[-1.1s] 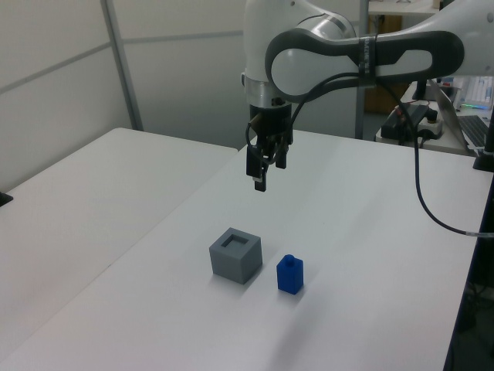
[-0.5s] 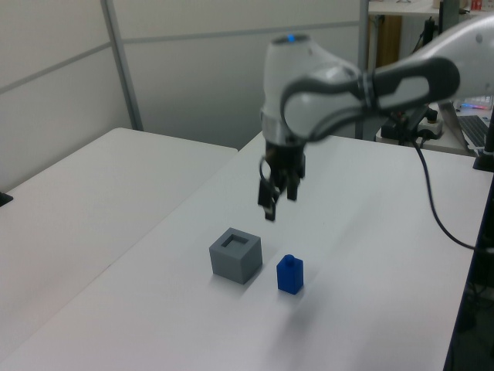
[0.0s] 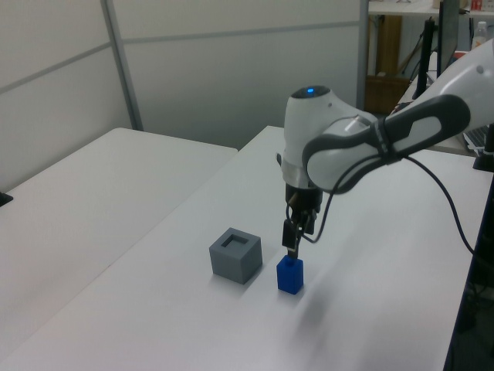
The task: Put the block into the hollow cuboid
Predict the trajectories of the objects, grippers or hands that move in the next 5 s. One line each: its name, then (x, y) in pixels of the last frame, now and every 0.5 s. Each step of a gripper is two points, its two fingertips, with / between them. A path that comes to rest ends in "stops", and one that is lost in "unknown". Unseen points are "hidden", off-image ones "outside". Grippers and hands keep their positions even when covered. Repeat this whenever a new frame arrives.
blue block: (290, 274) (290, 274) (290, 268) (273, 239) (242, 218) (231, 229) (232, 231) (236, 234) stops
gripper: (309, 234)/(293, 256) (305, 255)/(292, 279) (298, 263)/(288, 277) (286, 224)/(275, 236) (247, 206)/(236, 216) (236, 216)/(226, 226) (241, 220)/(229, 230) (246, 222)/(234, 232) (255, 198)/(234, 217) (297, 164)/(276, 184) (306, 164)/(285, 184)

